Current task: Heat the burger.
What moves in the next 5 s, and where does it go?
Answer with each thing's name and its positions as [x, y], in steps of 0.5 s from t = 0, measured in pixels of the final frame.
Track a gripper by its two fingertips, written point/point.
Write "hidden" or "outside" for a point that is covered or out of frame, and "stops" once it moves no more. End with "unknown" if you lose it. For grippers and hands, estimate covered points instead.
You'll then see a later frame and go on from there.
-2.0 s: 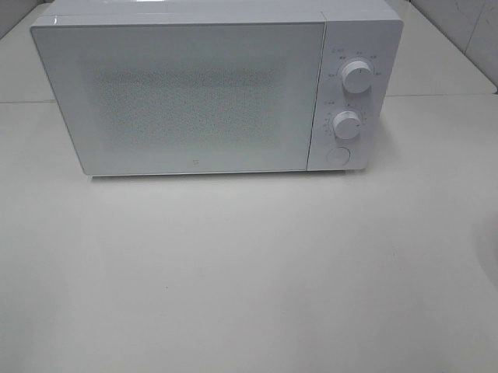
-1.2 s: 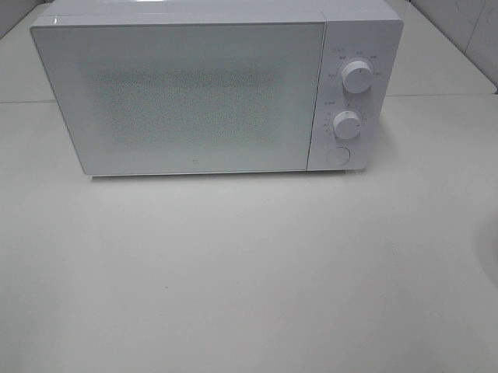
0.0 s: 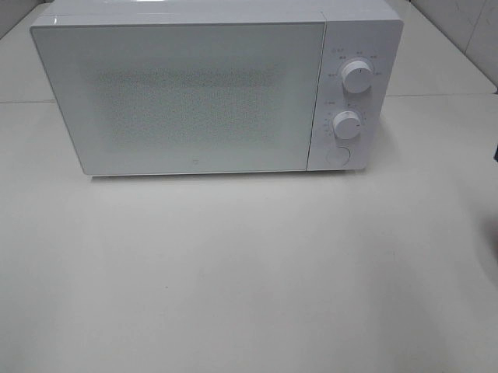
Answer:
black robot gripper: [495, 159]/[496, 150] [458, 162]/[463, 148] [432, 179]/[438, 167] [413, 192]/[417, 186] [379, 171]/[381, 167] [352, 162]/[353, 158] [339, 164]/[340, 160] [334, 160]/[335, 155] [330, 158]/[331, 153] stops

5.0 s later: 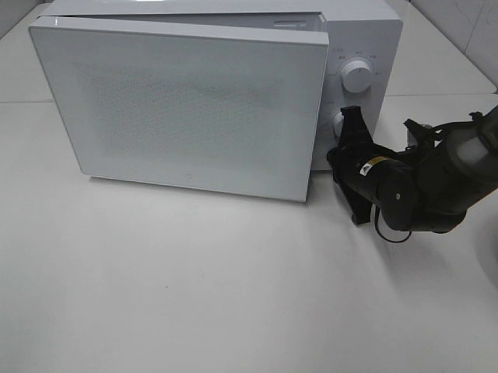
white microwave door: [186, 108] [157, 150] [117, 171] [113, 173] stops
black robot gripper: [329, 158]/[331, 153] [329, 158]/[331, 153] [329, 158]/[331, 153] [331, 157]/[332, 152] [333, 158]/[335, 153] [336, 160]/[337, 155] [347, 167]/[350, 163] [350, 192]/[358, 190] [346, 237]/[366, 239] [418, 270]/[444, 266] [490, 278]/[496, 273]

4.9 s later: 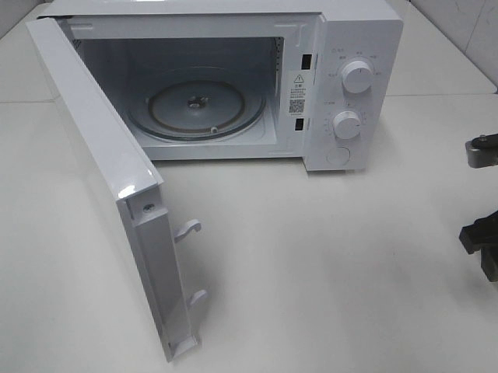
pink plate: hidden hidden hidden hidden hidden hidden hidden hidden hidden [493, 242] [470, 250]
burger: hidden hidden hidden hidden hidden hidden hidden hidden hidden [496, 194] [466, 200]
black robot gripper: [492, 280]/[496, 275] [482, 270]/[496, 266] [490, 273]/[496, 269] [496, 269]/[496, 263] [496, 274]/[496, 260] outside outside outside outside outside [496, 237]/[496, 220]

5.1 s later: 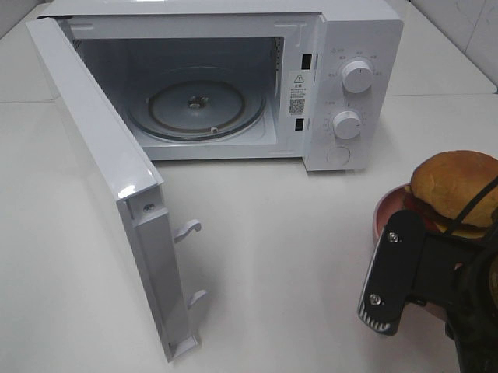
pink plate: [464, 252] [412, 243] [351, 227] [290, 210] [256, 181] [239, 163] [236, 150] [230, 145] [221, 136] [209, 124] [199, 117]
burger: [458, 201] [381, 200] [318, 189] [256, 177] [227, 148] [213, 133] [212, 122] [206, 119] [197, 113] [188, 100] [179, 90]
black robot gripper: [496, 237]/[496, 220] [450, 221]/[450, 203] [388, 209]/[387, 190] [327, 197]/[324, 178] [288, 163]/[284, 145] [268, 141]/[264, 125] [264, 128]/[259, 112] [257, 121]/[252, 106] [246, 112]/[241, 97] [234, 98]/[230, 84] [224, 89]/[219, 75]

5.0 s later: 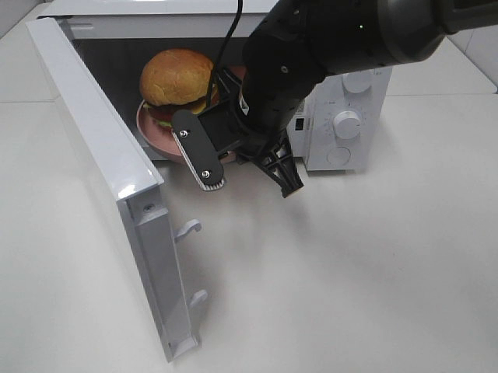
pink plate: [199, 117] [187, 108] [181, 103] [177, 97] [184, 95] [188, 97] [190, 99] stops
burger: [179, 90] [168, 82] [164, 77] [155, 73] [163, 71] [168, 73] [171, 74] [175, 75] stops
black robot gripper: [224, 89]/[219, 75] [213, 80]/[208, 66] [207, 76]/[202, 63] [202, 74]/[196, 60] [208, 75]/[203, 62] [212, 78]/[207, 65] [215, 80]/[210, 67] [218, 83]/[213, 68] [219, 93]/[215, 66] [221, 103]/[221, 74] [225, 112]/[227, 84]

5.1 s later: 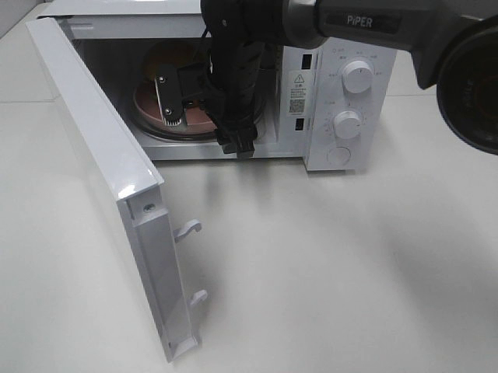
black robot gripper: [226, 114]/[229, 85] [243, 134]/[254, 111] [265, 152]/[286, 136] [313, 164]/[342, 153] [376, 191]/[416, 181] [455, 216]/[479, 208] outside outside outside outside outside

